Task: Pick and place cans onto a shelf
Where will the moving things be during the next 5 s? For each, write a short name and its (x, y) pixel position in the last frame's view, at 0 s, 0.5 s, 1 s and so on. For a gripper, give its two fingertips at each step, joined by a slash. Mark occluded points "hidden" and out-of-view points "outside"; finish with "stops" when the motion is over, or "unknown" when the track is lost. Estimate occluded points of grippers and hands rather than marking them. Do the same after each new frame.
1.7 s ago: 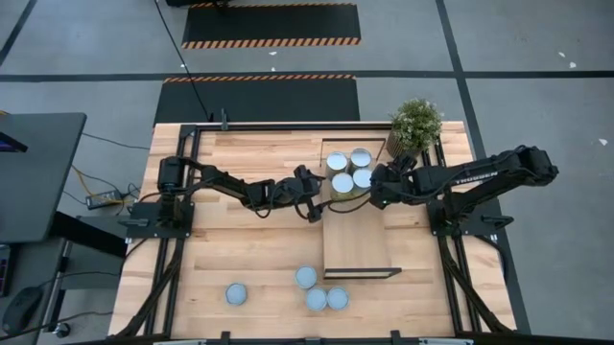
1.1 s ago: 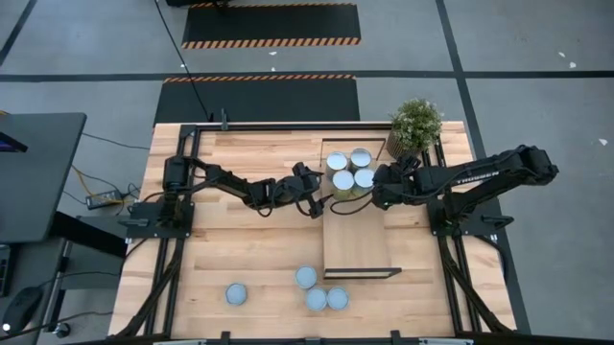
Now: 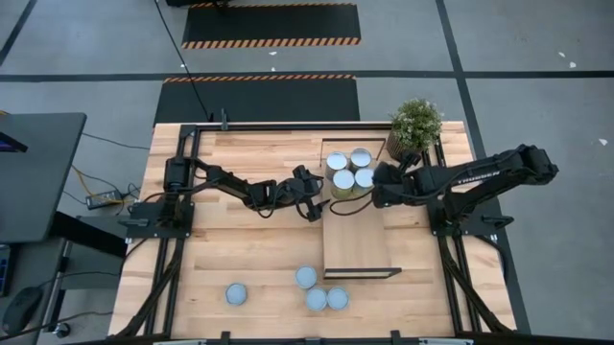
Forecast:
robot's right gripper: (377, 177)/(391, 158) (376, 185)/(389, 166) (376, 178)/(389, 159) (376, 170)/(389, 151) (377, 168)/(389, 148) (373, 190)/(384, 169) (364, 191)/(375, 170) (355, 189)/(367, 168) (356, 189)/(369, 169) (358, 192)/(370, 172) (357, 196)/(367, 175)

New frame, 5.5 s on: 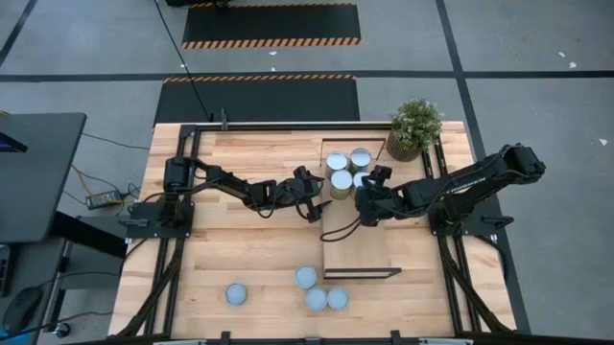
robot's left gripper: (324, 180)/(331, 200) (324, 180)/(331, 201) (324, 180)/(331, 201) (324, 180)/(331, 200) (314, 190)/(317, 212) (301, 213)/(301, 237) (284, 244)/(281, 268) (286, 259)/(285, 286) (300, 266)/(301, 294) stops
robot's right gripper: (357, 202)/(363, 180) (356, 206)/(359, 182) (360, 200)/(367, 177) (362, 191)/(369, 169) (353, 199)/(361, 175) (356, 206)/(364, 182) (357, 212)/(364, 186) (354, 212)/(358, 185) (353, 206)/(359, 179) (351, 212)/(357, 185) (350, 212)/(357, 186)

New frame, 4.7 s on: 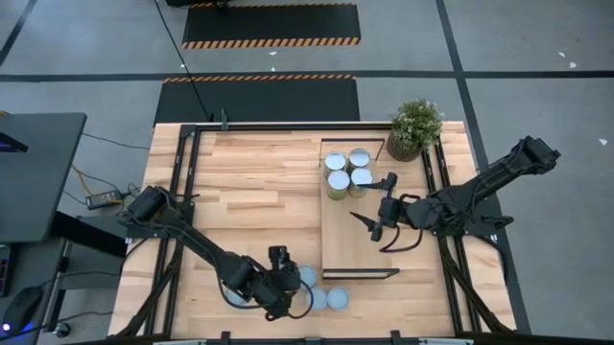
silver-lidded can: (306, 277) (306, 277) (308, 277) (306, 275) (307, 255) (328, 235) (337, 235) stops
robot's left gripper: (296, 265)/(297, 292) (299, 261)/(301, 287) (304, 264)/(306, 289) (305, 266)/(307, 284) (300, 245)/(301, 264) (326, 226)/(326, 245) (334, 227)/(333, 248) (327, 221)/(324, 248) (293, 254)/(292, 282) (310, 271)/(313, 298) (312, 272)/(317, 298)

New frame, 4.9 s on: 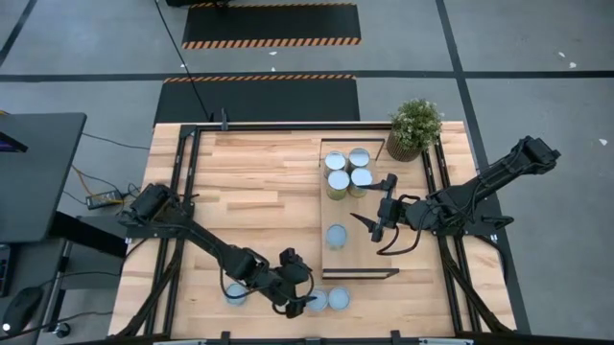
silver-lidded can: (317, 299) (317, 299) (312, 286) (296, 254) (287, 248) (282, 246) (286, 240) (300, 222) (325, 192) (339, 188) (343, 186)
robot's left gripper: (312, 271)/(317, 297) (309, 273)/(314, 299) (303, 257)/(309, 282) (292, 228)/(295, 252) (287, 232)/(288, 258) (279, 236)/(282, 261) (286, 233)/(291, 253) (294, 212)/(299, 231) (323, 184)/(331, 202) (334, 179)/(343, 198) (338, 176)/(347, 195)
robot's right gripper: (350, 213)/(357, 187) (350, 213)/(357, 187) (350, 213)/(357, 187) (350, 213)/(357, 187) (350, 213)/(357, 187) (350, 214)/(357, 188) (350, 214)/(357, 188) (350, 209)/(356, 182) (344, 204)/(350, 177) (341, 202)/(347, 174) (336, 199)/(344, 171)

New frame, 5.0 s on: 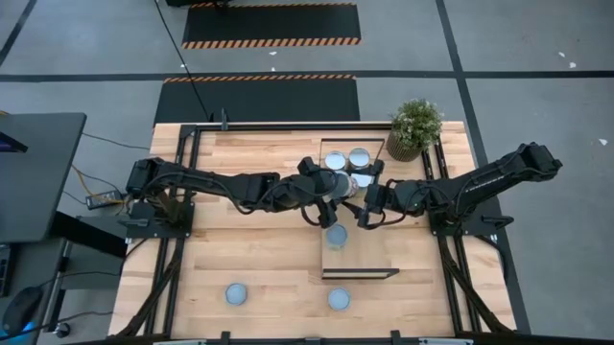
silver-lidded can: (343, 186) (343, 186) (344, 187) (355, 191) (362, 201) (367, 206) stops
robot's left gripper: (338, 176)/(347, 195) (337, 177)/(346, 196) (339, 179)/(346, 202) (335, 180)/(341, 210) (325, 188)/(331, 217) (323, 196)/(328, 226) (325, 214)/(328, 242) (324, 216)/(327, 245) (321, 217)/(323, 245) stops
robot's right gripper: (336, 199)/(344, 171) (336, 196)/(343, 171) (337, 196)/(343, 174) (350, 202)/(355, 180) (359, 214)/(362, 194) (365, 218)/(369, 200) (366, 217)/(370, 200) (365, 220)/(371, 200) (363, 221)/(370, 201) (363, 220)/(369, 198) (376, 223)/(381, 201)

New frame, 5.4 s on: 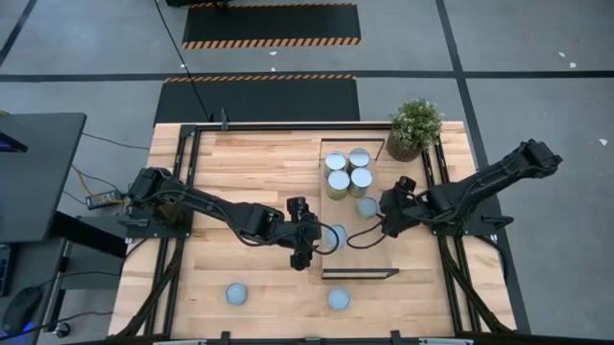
robot's left gripper: (316, 217)/(318, 244) (309, 221)/(311, 250) (300, 248)/(298, 277) (292, 273)/(289, 303) (303, 306)/(301, 338) (317, 311)/(317, 343) (299, 314)/outside (292, 305)/(291, 338) stops
robot's right gripper: (377, 214)/(385, 193) (374, 213)/(383, 192) (368, 219)/(374, 195) (365, 242)/(368, 214) (366, 258)/(367, 229) (363, 295)/(360, 263) (349, 324)/(344, 293) (343, 326)/(335, 298) (341, 322)/(333, 296) (341, 319)/(330, 295) (342, 314)/(331, 290)

